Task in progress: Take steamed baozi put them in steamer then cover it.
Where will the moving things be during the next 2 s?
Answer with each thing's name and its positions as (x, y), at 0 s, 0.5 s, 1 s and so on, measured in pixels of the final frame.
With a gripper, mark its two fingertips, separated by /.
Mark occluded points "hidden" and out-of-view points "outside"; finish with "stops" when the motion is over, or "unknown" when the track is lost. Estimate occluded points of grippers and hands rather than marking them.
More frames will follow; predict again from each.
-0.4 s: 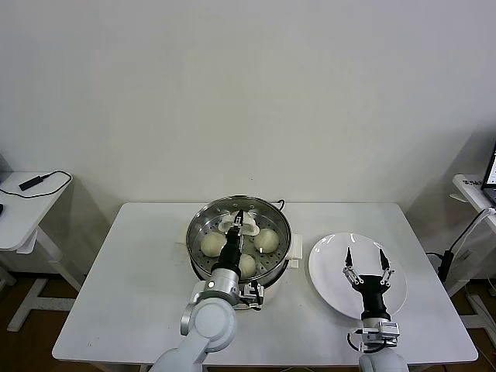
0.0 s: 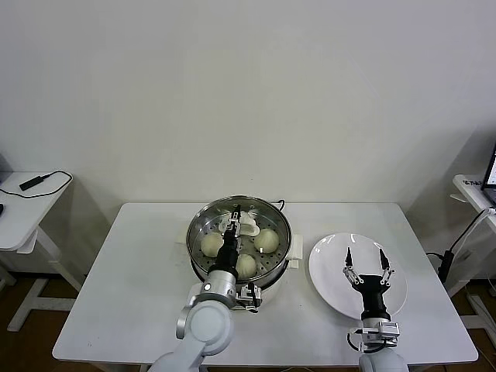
robot's left gripper: (240, 207)/(240, 216) (233, 205)/(236, 227) (208, 189)/(222, 214) (165, 191)/(195, 207) (152, 202)/(184, 212)

